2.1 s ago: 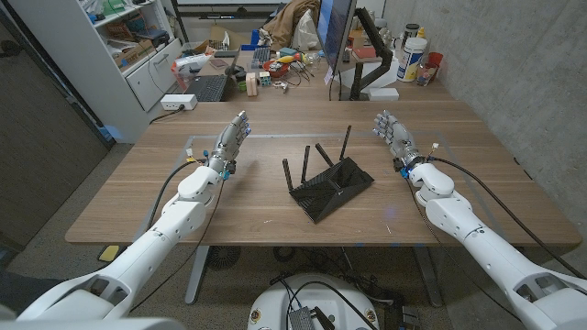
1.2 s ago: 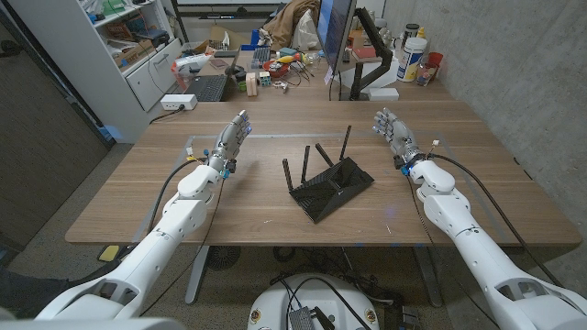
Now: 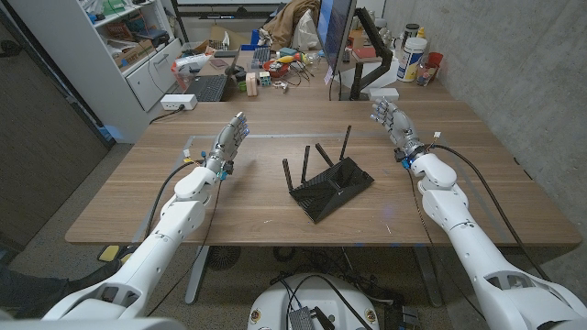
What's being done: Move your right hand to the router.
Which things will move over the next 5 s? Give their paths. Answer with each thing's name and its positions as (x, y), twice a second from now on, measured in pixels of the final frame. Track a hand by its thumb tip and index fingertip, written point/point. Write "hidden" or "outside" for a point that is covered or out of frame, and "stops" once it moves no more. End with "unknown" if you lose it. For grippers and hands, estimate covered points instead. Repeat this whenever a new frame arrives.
right robot hand: (387, 108)/(382, 97) (388, 105)/(384, 93) (389, 101)/(386, 89) (390, 97)/(387, 84) (390, 91)/(385, 77) (390, 84)/(382, 70) (389, 79)/(380, 65) (388, 74)/(378, 60) (387, 69)/(375, 55) (385, 68)/(372, 53) (381, 69)/(365, 54)

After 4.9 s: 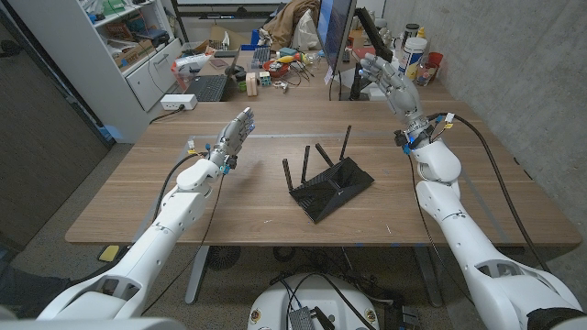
right robot hand: (382, 69)/(367, 54) (374, 71)/(358, 56) (366, 76)/(350, 60) (358, 81)/(343, 65) (353, 88)/(340, 70) (347, 96)/(334, 76) (340, 105)/(328, 84) (332, 114)/(323, 93) (328, 119)/(319, 98) (326, 126)/(318, 105) (326, 131)/(318, 110)

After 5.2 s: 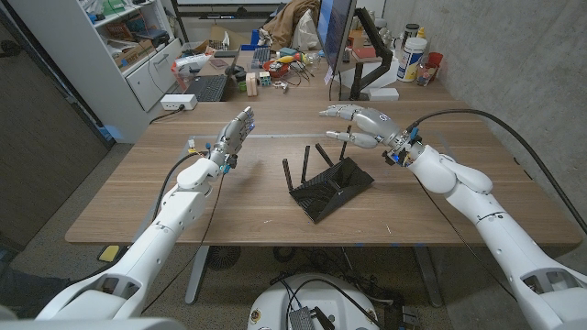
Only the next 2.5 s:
right robot hand: (326, 133)/(318, 113) (326, 139)/(320, 120) (328, 145)/(322, 127) (328, 150)/(324, 133) (331, 156)/(327, 140) (333, 161)/(327, 147)

